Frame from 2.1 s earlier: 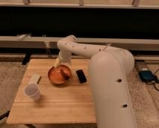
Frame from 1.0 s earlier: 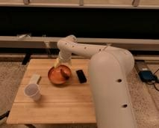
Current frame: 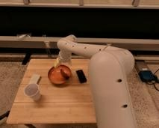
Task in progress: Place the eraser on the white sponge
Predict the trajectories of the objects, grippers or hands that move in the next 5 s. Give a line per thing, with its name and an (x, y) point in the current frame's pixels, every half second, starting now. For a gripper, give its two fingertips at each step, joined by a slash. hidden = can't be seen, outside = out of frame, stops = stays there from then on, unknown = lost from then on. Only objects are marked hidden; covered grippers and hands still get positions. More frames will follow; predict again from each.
robot's right gripper: (55, 67)/(70, 65) (57, 68)/(71, 65) (68, 70)/(83, 68) (75, 73)/(89, 71) (75, 75)/(89, 74) (75, 77)/(89, 75) (75, 78)/(89, 76) (76, 78)/(89, 75) (75, 77)/(89, 74) (75, 77)/(87, 74) (79, 77)/(83, 76)

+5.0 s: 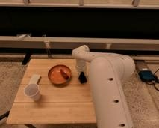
black rectangular eraser: (82, 77) (73, 73) (65, 69) (56, 65) (41, 68) (38, 72) (39, 73) (52, 69) (60, 71) (60, 75) (60, 76)
robot's right gripper: (79, 77)/(83, 76) (78, 71)/(79, 71) (70, 66)/(71, 65) (54, 66)/(55, 65) (40, 69)/(41, 68) (37, 73)/(37, 72) (34, 76)/(38, 72) (46, 73)/(58, 64) (54, 73)/(66, 64) (47, 71)/(59, 61) (42, 70)/(53, 60)

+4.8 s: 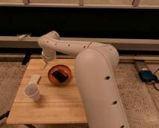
robot's right gripper: (42, 70)/(53, 60) (42, 70)/(53, 60) (42, 70)/(54, 60) (42, 73)/(53, 64) (44, 76)/(55, 66) (46, 77)/(57, 68) (47, 77)/(58, 68) (46, 76)/(57, 66) (50, 73)/(56, 68) (51, 77)/(56, 72) (52, 78)/(57, 73)

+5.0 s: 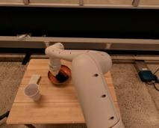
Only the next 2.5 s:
robot's right gripper: (52, 78)/(57, 73) (52, 79)/(59, 72) (52, 79)/(59, 72) (53, 80)/(60, 73) (53, 81)/(60, 74) (53, 81)/(60, 74)

